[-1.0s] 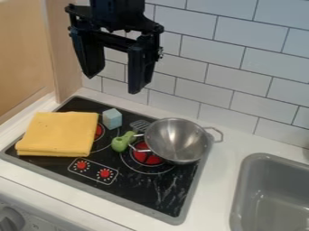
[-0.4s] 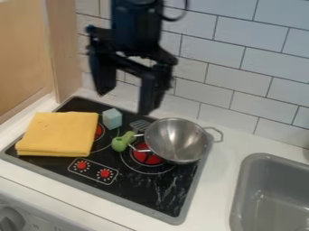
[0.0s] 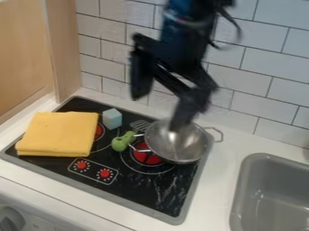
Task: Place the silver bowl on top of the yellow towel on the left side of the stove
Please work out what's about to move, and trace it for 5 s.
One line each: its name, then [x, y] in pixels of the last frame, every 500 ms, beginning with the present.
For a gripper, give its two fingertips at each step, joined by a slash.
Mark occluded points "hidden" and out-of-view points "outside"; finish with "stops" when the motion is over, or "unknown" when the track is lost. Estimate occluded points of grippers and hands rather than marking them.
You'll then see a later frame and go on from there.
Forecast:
silver bowl with handles: [176, 141] [176, 141] [176, 141] [176, 141] [176, 141] [176, 141] [177, 142] [177, 143] [171, 127] [147, 100] [58, 47]
black robot gripper: [136, 99]/[173, 130] [158, 117]/[189, 152] [175, 130]/[201, 166] [182, 144]/[205, 181] [172, 146]/[196, 178] [181, 152]/[199, 180] [187, 158]/[199, 178] [190, 161]/[196, 174] [186, 143]/[190, 153] [164, 113]/[169, 124] [81, 61]/[86, 71]

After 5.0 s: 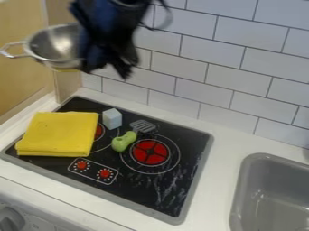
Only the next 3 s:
silver bowl with handles: [58, 47] [23, 67] [27, 102] [35, 113] [47, 118] [52, 118] [55, 119]
black robot gripper: [81, 61]/[86, 71] [43, 79]/[48, 90] [44, 111]/[50, 123] [52, 122]/[57, 133] [64, 127]/[69, 137] [66, 115]/[82, 136] [67, 109]/[91, 136]

